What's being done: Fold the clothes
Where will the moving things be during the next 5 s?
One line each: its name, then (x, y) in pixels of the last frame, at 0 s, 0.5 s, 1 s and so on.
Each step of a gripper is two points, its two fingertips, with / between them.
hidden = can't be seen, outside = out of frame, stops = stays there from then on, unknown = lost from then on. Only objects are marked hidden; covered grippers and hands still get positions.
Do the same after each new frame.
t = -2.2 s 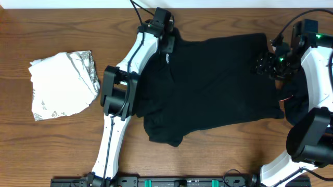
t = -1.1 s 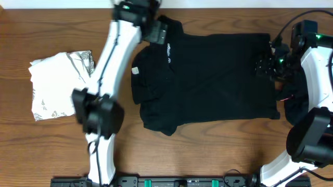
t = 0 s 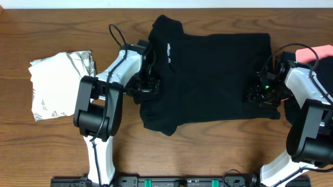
black polo shirt: (198, 77) (196, 78) (172, 82) (172, 82) (172, 82) (172, 82) (172, 82) (174, 82) (178, 83) stops
robot's left gripper: (133, 95)/(155, 97) (138, 97)/(141, 97) (108, 96)/(120, 94) (109, 96)/(122, 94) stops
robot's right gripper: (244, 100)/(259, 104) (245, 100)/(258, 104) (244, 102)/(257, 106) (228, 96)/(240, 97) (227, 113)/(240, 113) (230, 121)/(243, 122) (230, 127)/(241, 128) (237, 129)/(237, 129) (257, 134)/(258, 135) (255, 132)/(262, 134) (231, 88)/(242, 89)

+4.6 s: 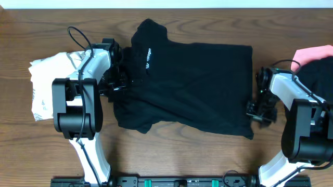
robot's right gripper: (248, 124)/(257, 126) (231, 85)/(242, 87) (257, 105)/(266, 109) (252, 102)/(259, 106) (239, 81)/(250, 84) (247, 85)/(258, 88) (245, 88)/(254, 92) (242, 87)/(250, 90) (242, 89)/(246, 90) (248, 95)/(248, 95) (259, 99)/(262, 100)

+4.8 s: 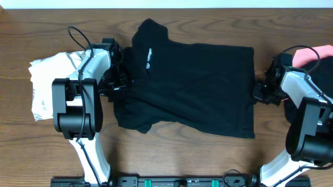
robot's left gripper: (109, 95)/(125, 93) (109, 96)/(125, 93) (109, 96)/(125, 93) (109, 96)/(125, 93) (109, 95)/(125, 93) (109, 95)/(125, 93) (109, 95)/(125, 93) (108, 95)/(125, 93) (106, 100)/(127, 97) (116, 105)/(136, 100) (118, 106)/(139, 100)
robot's right gripper: (258, 100)/(258, 100) (258, 97)/(265, 100) (247, 66)/(256, 70) (236, 75)/(244, 78) (237, 75)/(242, 77) (240, 81)/(240, 81) (255, 90)/(255, 90) (256, 86)/(260, 89) (253, 81)/(258, 83) (241, 102)/(245, 103) (244, 111)/(249, 112)

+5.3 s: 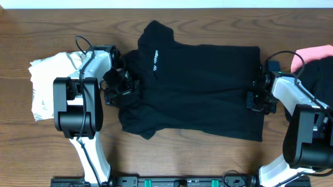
black polo shirt: (188, 86) (190, 84) (190, 84) (190, 84) (191, 83) (193, 81) (195, 79) stops
robot's left gripper: (121, 106)/(142, 100) (125, 93)/(145, 86) (125, 93)/(145, 86) (125, 92)/(145, 86) (125, 92)/(145, 86) (125, 92)/(145, 86) (125, 91)/(146, 85) (123, 95)/(144, 89) (123, 107)/(147, 106) (122, 120)/(146, 121) (132, 117)/(153, 118)
robot's right gripper: (250, 111)/(256, 112) (257, 97)/(264, 99) (260, 98)/(268, 100) (258, 60)/(258, 60) (244, 68)/(244, 68) (242, 53)/(244, 53) (231, 51)/(250, 53) (245, 58)/(267, 62) (256, 90)/(282, 99) (259, 105)/(284, 116) (259, 101)/(278, 111)

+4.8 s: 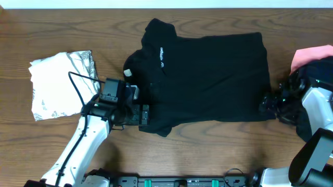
robot's left gripper: (129, 116)/(151, 117) (134, 116)/(155, 117) (137, 127)/(157, 126) (140, 128)/(155, 125) (149, 131)/(150, 131) (150, 126)/(151, 126) (151, 120)/(151, 120) (151, 117)/(151, 117) (148, 112)/(148, 112) stops
robot's right gripper: (258, 107)/(278, 118) (260, 98)/(278, 108) (259, 99)/(278, 109) (259, 99)/(278, 109) (259, 99)/(278, 109) (260, 98)/(278, 107) (260, 98)/(278, 107) (260, 96)/(278, 105) (261, 98)/(273, 104) (258, 104)/(270, 110) (260, 107)/(267, 110)

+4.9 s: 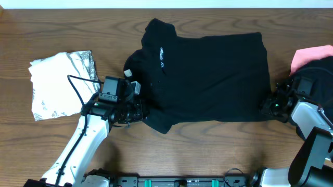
robot's right gripper: (259, 105)/(268, 110) (261, 108)/(265, 110) (264, 109)/(266, 110) (267, 108)/(267, 108) (269, 105)/(269, 105) (266, 105)/(266, 105) (268, 102)/(269, 102) (267, 103)/(269, 104) (270, 105)/(275, 108) stops

